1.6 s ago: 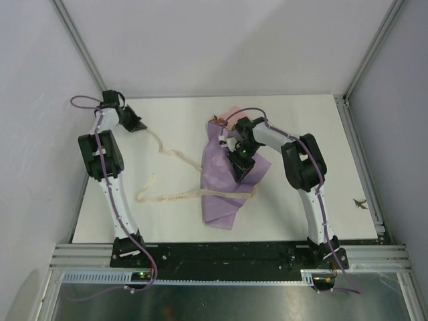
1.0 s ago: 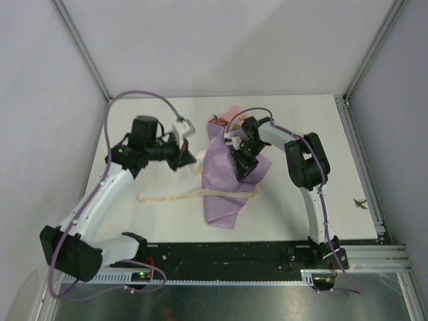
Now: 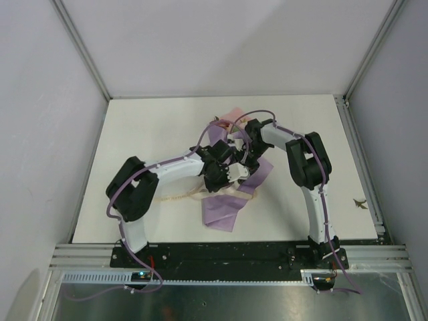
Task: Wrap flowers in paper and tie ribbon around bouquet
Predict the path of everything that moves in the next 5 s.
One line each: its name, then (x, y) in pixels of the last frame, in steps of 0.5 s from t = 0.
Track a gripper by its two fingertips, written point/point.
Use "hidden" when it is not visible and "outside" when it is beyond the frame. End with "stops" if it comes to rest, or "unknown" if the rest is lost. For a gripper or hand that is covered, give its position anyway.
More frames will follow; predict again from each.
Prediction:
cream ribbon: (209, 193) (209, 190) (211, 194) (210, 193) (210, 191) (209, 187) (206, 178) (207, 180) (211, 182) stops
robot's left gripper: (217, 191)/(217, 191) (220, 169)/(220, 169) (217, 197)/(217, 197) (213, 198)/(213, 198) (214, 194)/(214, 194) (214, 184)/(214, 184) (212, 174)/(212, 174) (217, 179)/(217, 179) (221, 184)/(221, 184) (223, 184)/(223, 184) (224, 183)/(224, 183)
robot's right gripper: (239, 182)/(240, 182) (240, 183)/(241, 183) (240, 183)/(241, 183) (239, 184)/(241, 184) (237, 188)/(240, 188) (239, 188)/(239, 188) (241, 177)/(241, 177) (237, 181)/(237, 181) (246, 177)/(248, 177) (262, 178)/(267, 178) (257, 181)/(262, 182)

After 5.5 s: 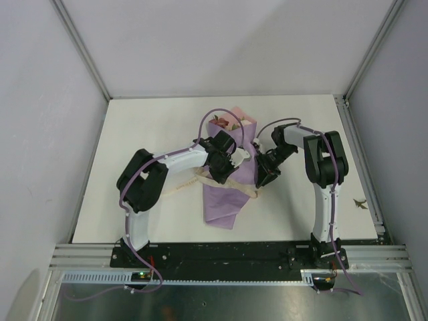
cream ribbon: (214, 183) (214, 183) (217, 179) (217, 179) (217, 181) (217, 181) (219, 181) (223, 180) (225, 179) stops
robot's left gripper: (224, 183)/(224, 183) (224, 183)/(224, 183) (223, 178)/(226, 183) (221, 173)/(224, 179) (224, 182)/(226, 186) (224, 183)/(226, 186) (224, 183)/(225, 186) (224, 182)/(225, 186) (223, 180)/(226, 187) stops
robot's right gripper: (257, 187)/(258, 187) (258, 186)/(258, 186) (267, 172)/(267, 172) (268, 168)/(268, 168) (263, 174)/(263, 174) (264, 175)/(265, 175) (267, 174)/(267, 174) (270, 170)/(270, 170) (279, 169)/(279, 169) (295, 165)/(295, 165) (291, 158)/(305, 148)

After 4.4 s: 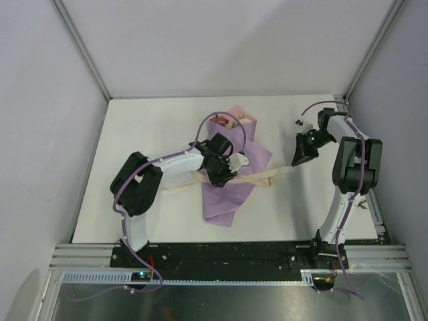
cream ribbon: (229, 179) (227, 179) (225, 179) (225, 179) (226, 179) (229, 179) (232, 178) (232, 178) (234, 178) (232, 172) (230, 166)
robot's left gripper: (221, 180)/(223, 186) (221, 181)/(222, 187) (221, 181)/(222, 186) (221, 181)/(222, 186) (220, 180)/(222, 186) (220, 178)/(223, 186) (202, 163)/(209, 183) (150, 172)/(160, 189) (157, 182)/(163, 198) (160, 188)/(160, 188) (136, 144)/(136, 144)
robot's right gripper: (293, 165)/(293, 165) (290, 162)/(304, 157) (281, 174)/(287, 161) (280, 177)/(283, 164) (283, 169)/(283, 169) (295, 171)/(295, 171) (301, 164)/(301, 164) (302, 164)/(302, 164) (303, 164)/(303, 164) (304, 165)/(304, 165) (323, 165)/(323, 165)

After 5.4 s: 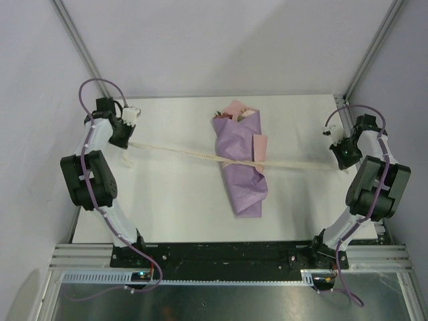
purple paper-wrapped bouquet: (241, 157) (244, 156) (247, 166) (247, 167) (247, 167) (245, 170) (242, 172) (242, 171) (242, 170) (245, 170) (246, 170)
cream ribbon: (229, 161) (230, 164) (229, 180) (226, 181) (226, 181) (223, 183) (221, 185) (219, 184) (218, 183) (220, 185) (223, 185)
robot's left gripper: (127, 147)/(127, 147) (121, 151)/(121, 151) (94, 173)/(94, 173) (103, 167)/(104, 167) (114, 136)/(131, 151) (187, 162)/(195, 180) (193, 162)/(202, 178) (192, 161)/(205, 173) (190, 161)/(204, 171) (196, 167)/(202, 185) (218, 178)/(221, 195)
robot's right gripper: (340, 168)/(340, 168) (343, 169)/(343, 169) (364, 196)/(364, 196) (345, 187)/(349, 185) (319, 168)/(332, 153) (267, 187)/(269, 172) (273, 189)/(275, 174) (264, 204)/(265, 188) (259, 186)/(259, 186) (271, 187)/(271, 187) (272, 188)/(272, 188)

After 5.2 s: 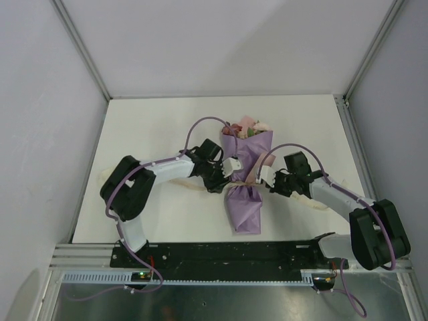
cream ribbon: (225, 185) (245, 182) (246, 183) (246, 182) (246, 182) (246, 182) (246, 182) (246, 182) (246, 182) (243, 180) (226, 170)
robot's left gripper: (219, 185)/(221, 192) (206, 182)/(206, 182) (207, 184)/(207, 184) (206, 183)/(207, 184) (193, 181)/(201, 188) (192, 190)/(192, 190) (210, 186)/(210, 186) (217, 187)/(217, 187) stops
robot's right gripper: (273, 189)/(273, 189) (285, 189)/(285, 189) (287, 190)/(287, 190) (280, 194)/(280, 194) (281, 196)/(281, 196) (284, 199)/(285, 195) (309, 200)/(319, 194) (335, 207)/(351, 209) (342, 206)/(343, 207) (309, 155)/(309, 155) (218, 114)/(218, 114)

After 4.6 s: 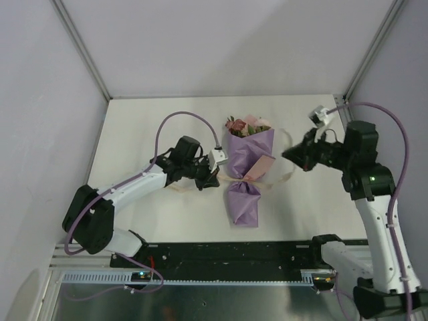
cream ribbon: (242, 179) (220, 166) (209, 175) (203, 178) (203, 178) (204, 180) (204, 180) (205, 179) (205, 180) (211, 182) (219, 183)
robot's left gripper: (219, 185)/(219, 185) (218, 184)/(218, 184) (220, 181)/(220, 181) (222, 181)/(222, 181) (222, 181)/(222, 181) (189, 153)/(197, 162) (190, 164)/(200, 163) (188, 164)/(188, 164) (181, 182)/(181, 182) (186, 205)/(186, 205) (191, 196)/(191, 196)
robot's right gripper: (282, 153)/(282, 153) (198, 103)/(198, 103) (214, 140)/(221, 138) (223, 179)/(228, 174) (221, 177)/(222, 176) (225, 177)/(225, 177) (227, 177)/(227, 177) (229, 174)/(229, 174) (233, 169)/(233, 169) (241, 161)/(241, 161) (255, 165)/(255, 165)

